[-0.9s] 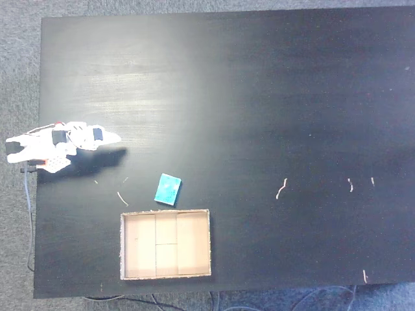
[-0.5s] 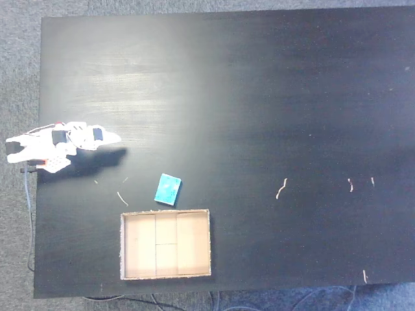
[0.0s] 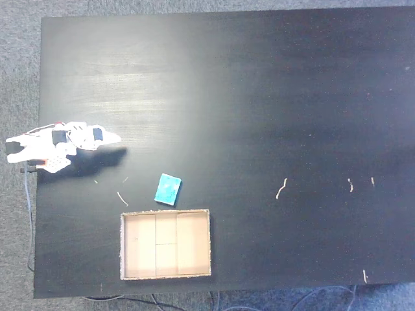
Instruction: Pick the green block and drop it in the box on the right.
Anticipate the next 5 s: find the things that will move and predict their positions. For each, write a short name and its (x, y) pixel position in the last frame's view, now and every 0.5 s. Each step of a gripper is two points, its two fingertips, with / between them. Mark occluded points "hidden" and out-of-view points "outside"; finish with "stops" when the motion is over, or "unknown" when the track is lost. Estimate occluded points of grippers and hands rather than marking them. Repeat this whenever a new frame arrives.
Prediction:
turquoise block: (168, 189) (168, 189) (168, 189) (168, 189) (162, 186) (148, 178) (151, 232) (158, 243) stops
gripper: (122, 134)/(122, 135) (127, 155)/(127, 156) (141, 180)/(126, 204) (157, 187)/(144, 208) (162, 185)/(158, 194) (148, 177)/(144, 185) (144, 245)/(138, 251) (147, 222)/(125, 251) (123, 132)/(123, 132) stops

